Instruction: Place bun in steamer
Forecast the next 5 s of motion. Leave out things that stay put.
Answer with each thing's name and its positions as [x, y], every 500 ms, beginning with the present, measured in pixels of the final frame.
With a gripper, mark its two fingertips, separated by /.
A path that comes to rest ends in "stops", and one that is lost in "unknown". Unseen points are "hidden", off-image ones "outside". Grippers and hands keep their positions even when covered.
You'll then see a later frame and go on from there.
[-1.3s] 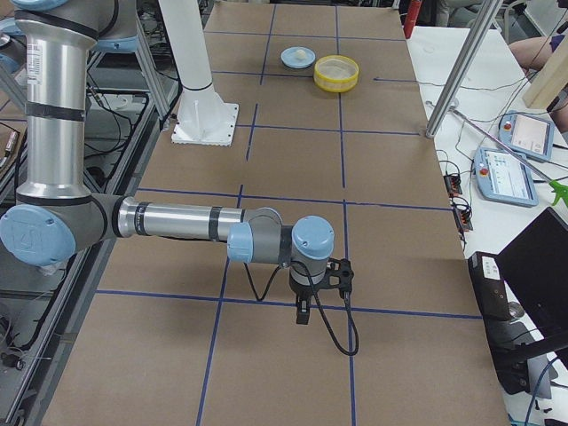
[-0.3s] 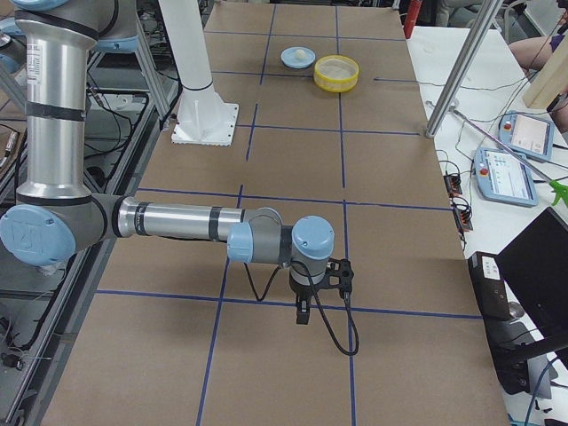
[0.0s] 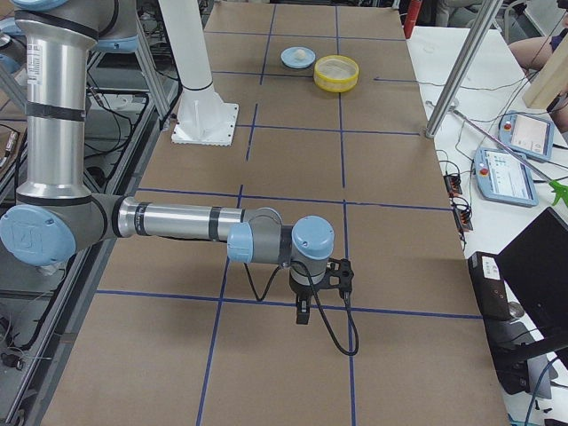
robot's left gripper: outside outside/[315, 4] [317, 21]/[313, 28] [307, 42]/[301, 49] [302, 52]/[296, 59] [302, 54]/[296, 61] [301, 56]/[295, 62] stops

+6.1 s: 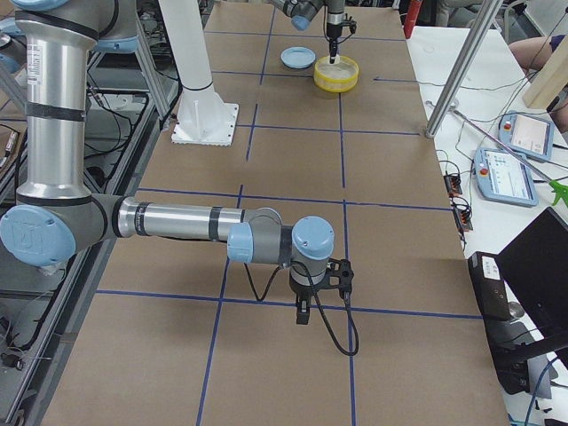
robot's left gripper: [329, 64]/[329, 67] [331, 69]/[331, 72] [327, 73]/[328, 76] [327, 74]/[327, 78] [327, 73]/[328, 78] [335, 60]/[336, 67] [346, 20]/[348, 27] outside/[336, 1] outside outside outside

